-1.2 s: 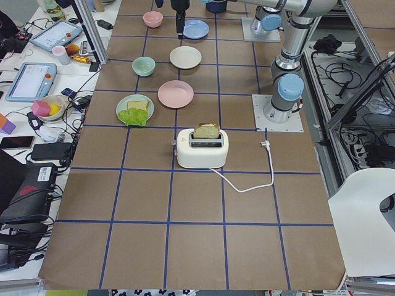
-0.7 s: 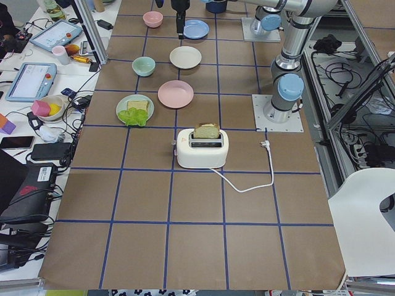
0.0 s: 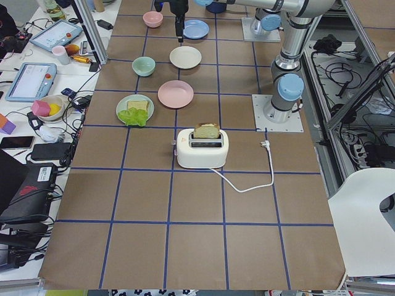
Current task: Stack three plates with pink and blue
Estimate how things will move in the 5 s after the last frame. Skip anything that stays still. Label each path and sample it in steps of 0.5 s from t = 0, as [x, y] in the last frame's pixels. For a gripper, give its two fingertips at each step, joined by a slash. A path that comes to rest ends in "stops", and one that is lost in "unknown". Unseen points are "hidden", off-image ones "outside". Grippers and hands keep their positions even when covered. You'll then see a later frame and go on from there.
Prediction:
pink plate: [176, 94] [176, 94] [176, 94] [176, 94] [176, 91] [176, 79] [175, 67] [176, 57] [180, 57] [183, 57] [185, 57]
blue plate: [195, 29] [195, 29] [195, 29] [195, 29] [195, 29] [195, 29] [195, 29] [195, 29] [193, 28] [192, 28] [188, 25]
left gripper: [181, 43]/[181, 39] [177, 61]/[177, 56] [177, 70]/[177, 66] [177, 79]/[177, 74] [177, 83]/[177, 79] [177, 70]/[177, 66] [177, 56]/[177, 54] [178, 45]/[178, 43] [180, 44]/[180, 42] stops
right gripper: outside outside outside outside [192, 15]/[192, 12] [192, 17]/[192, 15] [193, 20]/[193, 17] [193, 22]/[193, 20] [192, 21]/[192, 19] [191, 20]/[191, 18] [187, 17]/[187, 15]

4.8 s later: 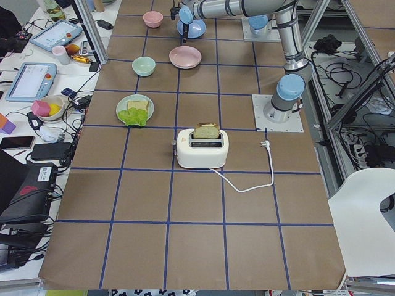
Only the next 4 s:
blue plate: [191, 28] [185, 22] [183, 30] [183, 41] [182, 50] [185, 54] stops
left gripper: [185, 43]/[185, 39] [179, 45]/[179, 42] [182, 44]/[182, 40] [185, 41]/[185, 38] [189, 40]/[189, 36] [193, 41]/[193, 37] stops
right gripper: [190, 20]/[190, 18] [184, 13]/[184, 12] [184, 22]/[184, 20] [184, 31]/[184, 29] [184, 39]/[184, 37] [186, 41]/[186, 37] [188, 31]/[188, 28] [190, 22]/[190, 19] [191, 17]/[191, 14]

